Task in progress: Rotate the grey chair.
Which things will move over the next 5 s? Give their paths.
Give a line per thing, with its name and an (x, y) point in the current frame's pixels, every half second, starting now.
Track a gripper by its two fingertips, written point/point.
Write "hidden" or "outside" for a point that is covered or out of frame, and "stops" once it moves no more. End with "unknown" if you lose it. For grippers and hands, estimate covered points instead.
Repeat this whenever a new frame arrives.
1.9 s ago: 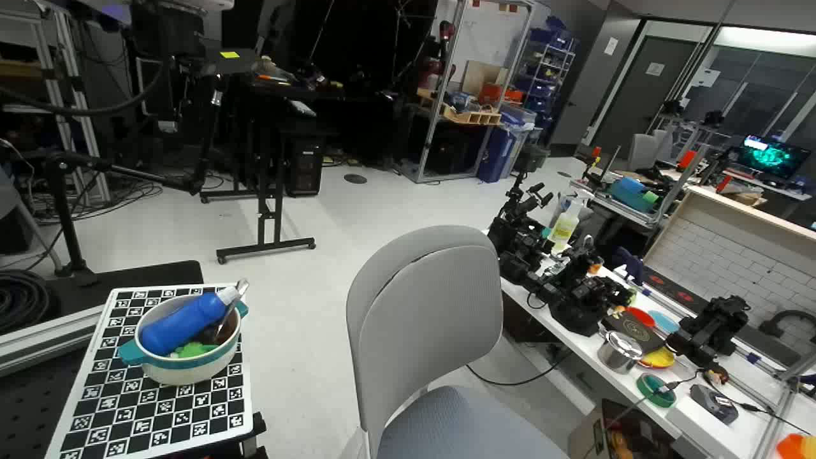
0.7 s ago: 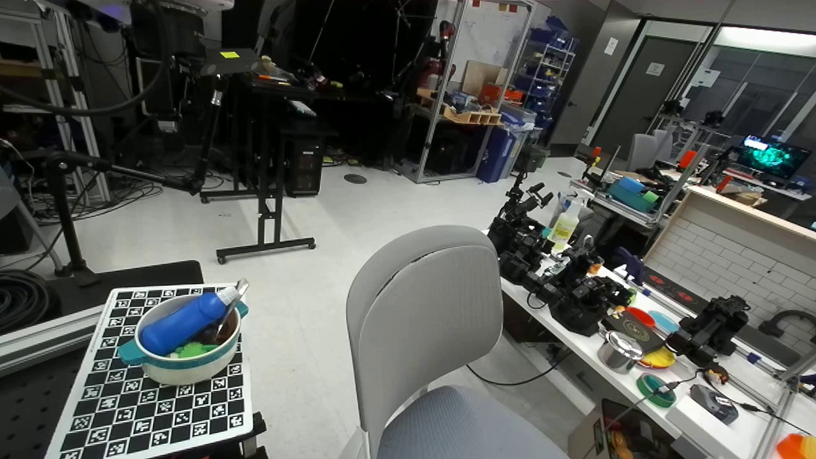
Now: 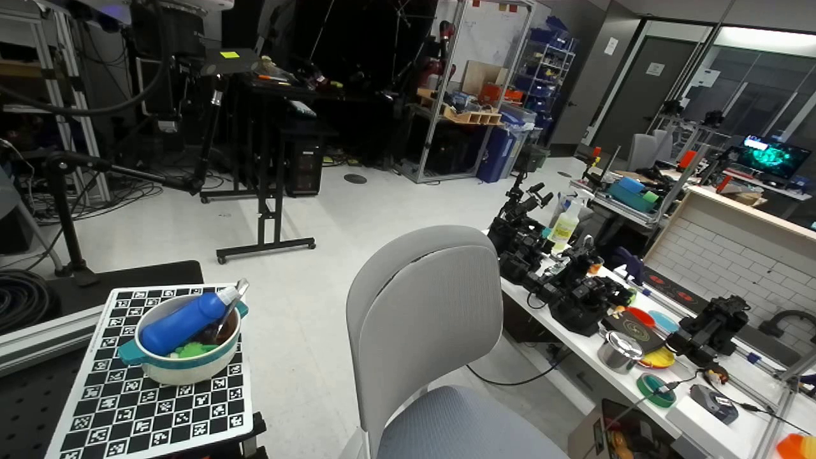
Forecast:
gripper: (177, 150)/(195, 144) (177, 150)/(195, 144) (179, 151)/(197, 145) (237, 155)/(253, 148) (328, 180)/(336, 169) (403, 215)/(391, 201) (426, 243)/(403, 226) (450, 248)/(420, 232) (449, 244)/(417, 230) (428, 202)/(398, 191) (434, 211)/(404, 200)

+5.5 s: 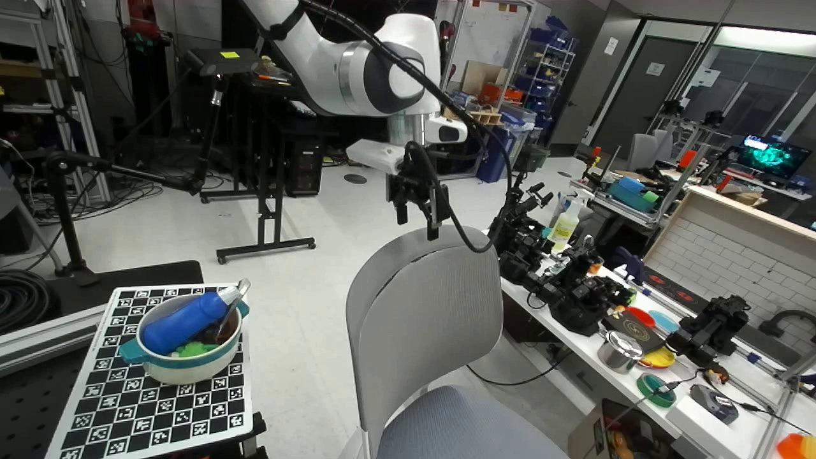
grey swivel chair: (440, 367) (440, 367) (439, 367) (436, 366) (433, 365) (430, 367) (433, 377) (435, 386) (432, 392) (429, 398) (427, 402)
gripper: (433, 239)/(404, 225) (423, 272)/(403, 259) (419, 271)/(412, 267) (421, 270)/(414, 267) (416, 268)/(409, 266) (400, 278)/(392, 276) (401, 303)/(392, 301) (413, 341)/(402, 337) (432, 390)/(400, 366) (429, 375)/(389, 341) (459, 305)/(420, 284)

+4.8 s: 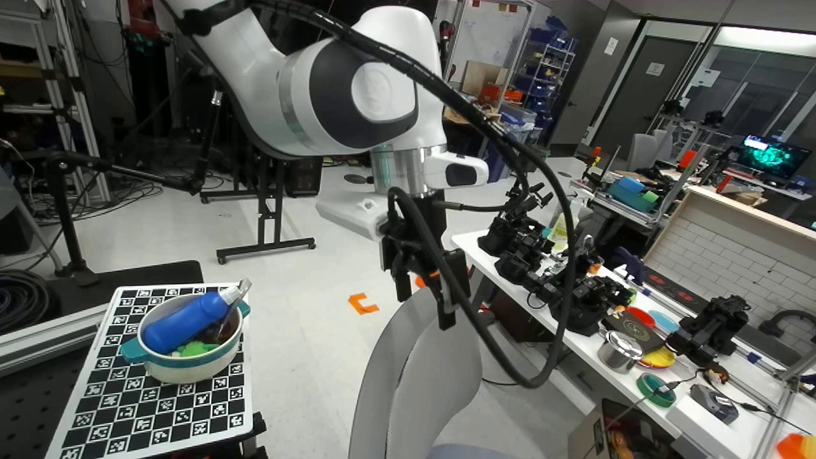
grey swivel chair: (427, 402) (427, 402) (427, 402) (430, 400) (436, 394) (442, 387) (448, 376) (447, 368) (440, 366) (435, 367) (433, 371)
gripper: (448, 325)/(408, 301) (467, 311)/(429, 291) (463, 335)/(433, 316) (457, 327)/(448, 321) (474, 312)/(468, 310) (482, 293)/(475, 291) (462, 267)/(456, 266) (439, 243)/(434, 242) (417, 239)/(411, 239) (395, 244)/(389, 244) (391, 250)/(385, 250)

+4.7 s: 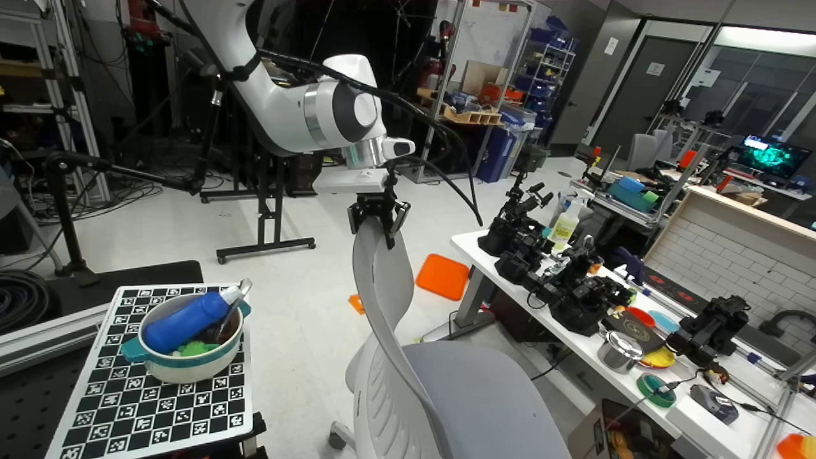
grey swivel chair: (433, 368) (434, 374) (440, 385) (444, 396) (448, 407) (451, 416) stops
gripper: (392, 246)/(385, 246) (391, 257)/(385, 257) (400, 280)/(390, 280) (414, 298)/(379, 291) (420, 377)/(370, 348) outside/(367, 417) outside/(366, 408) (435, 373)/(394, 328) (430, 380)/(414, 324) (412, 446)/(412, 377) outside/(420, 420)

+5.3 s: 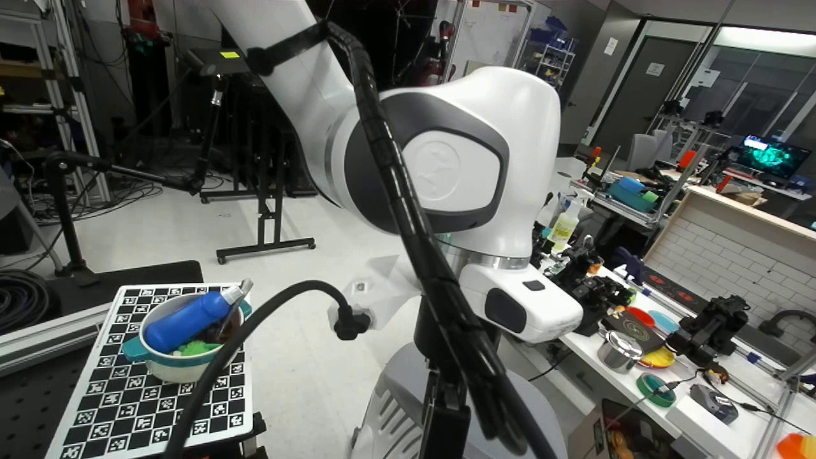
grey swivel chair: (456, 418) (459, 420) (463, 422) (473, 425) (487, 427) (501, 428) (512, 427) (523, 426) (532, 425) stops
gripper: outside/(431, 423) outside/(450, 435) outside outside outside outside outside outside outside outside (703, 434)/(643, 367)

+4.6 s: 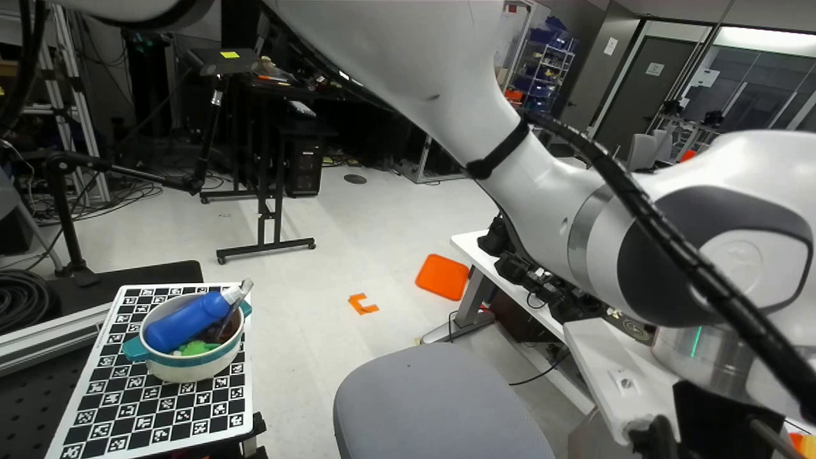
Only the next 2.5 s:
gripper: outside (677, 387)/(622, 331) (526, 285)/(502, 248) (439, 251)/(425, 218) (432, 249)/(418, 217) (432, 249)/(418, 217)

